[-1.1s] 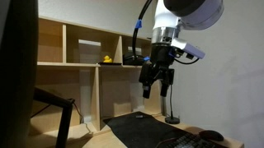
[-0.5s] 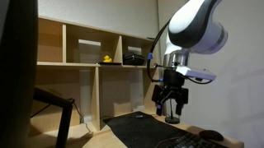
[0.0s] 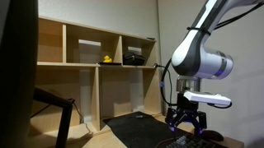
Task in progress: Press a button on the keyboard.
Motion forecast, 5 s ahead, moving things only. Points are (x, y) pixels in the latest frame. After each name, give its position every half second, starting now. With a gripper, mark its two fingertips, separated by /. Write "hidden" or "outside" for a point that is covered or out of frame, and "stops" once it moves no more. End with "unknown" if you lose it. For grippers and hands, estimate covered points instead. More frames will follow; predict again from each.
gripper: (195, 139)/(175, 137) (191, 144)/(170, 142) (164, 127)/(147, 125) (159, 120)/(142, 118) (164, 119)/(145, 118) (164, 119)/(145, 118) (165, 119)/(146, 119) (211, 136)/(189, 140) (248, 128)/(219, 132) (244, 146)/outside outside

